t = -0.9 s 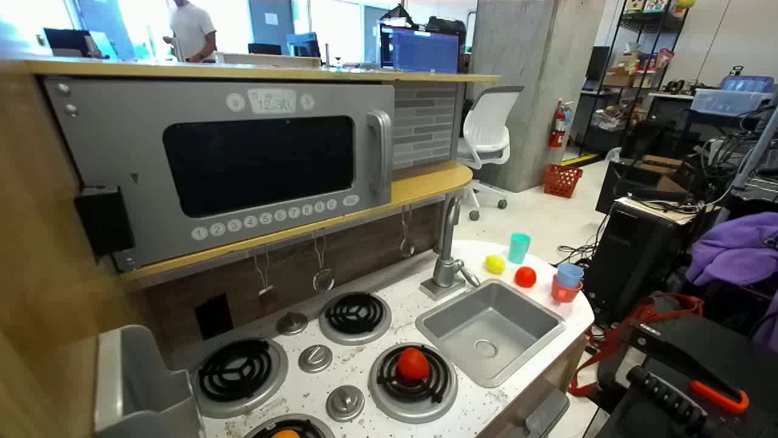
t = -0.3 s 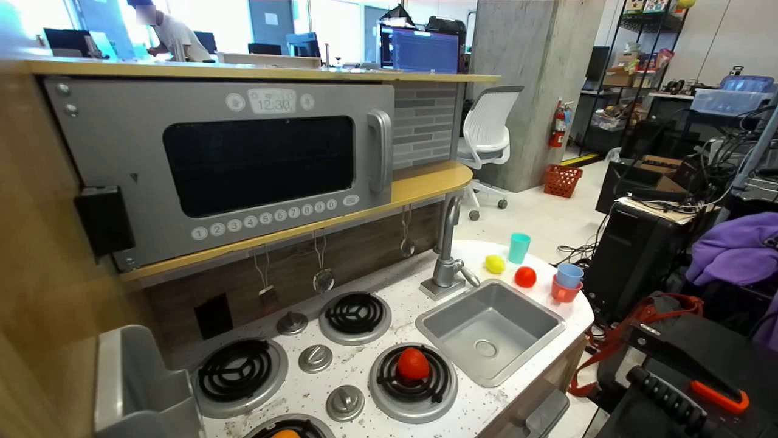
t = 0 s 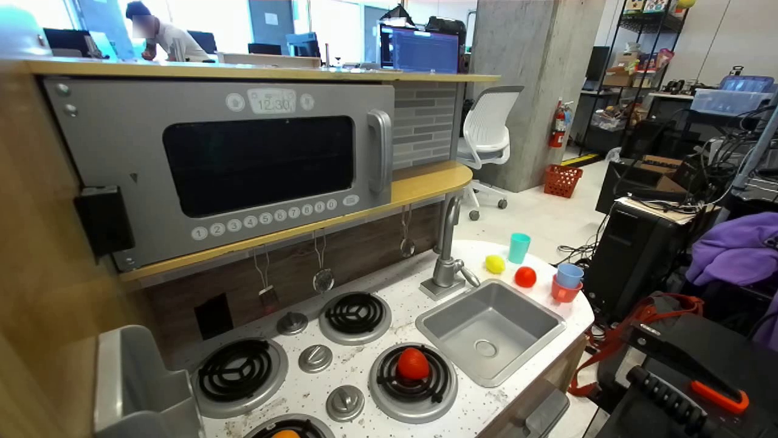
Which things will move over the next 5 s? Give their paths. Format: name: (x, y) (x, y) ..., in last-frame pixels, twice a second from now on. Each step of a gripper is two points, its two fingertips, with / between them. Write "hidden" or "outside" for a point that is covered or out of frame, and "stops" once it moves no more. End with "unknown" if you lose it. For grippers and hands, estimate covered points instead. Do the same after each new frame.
gripper: outside outside outside outside (627, 116)/(575, 127) (582, 199)/(539, 215) (576, 232)/(538, 250) (581, 247)/(548, 263) (597, 253)/(566, 269) (605, 253)/(577, 268) (599, 244)/(574, 260)

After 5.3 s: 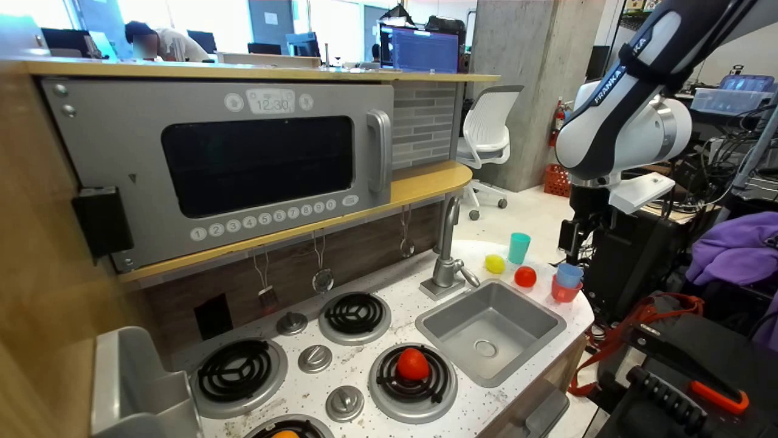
blue plastic cup: (568, 280) (568, 280) (568, 281) (566, 274) (565, 267) (554, 270) (521, 296) (488, 326) (464, 347) stops
gripper: (597, 247)/(574, 263) (589, 257)/(567, 273) (578, 267)/(569, 275) (567, 267)/(567, 267) (571, 265)/(571, 266) (568, 253)/(568, 253) (529, 286)/(528, 286) (499, 323)/(498, 323) (475, 336)/(474, 337) (473, 332)/(465, 336) (499, 317)/(469, 330)

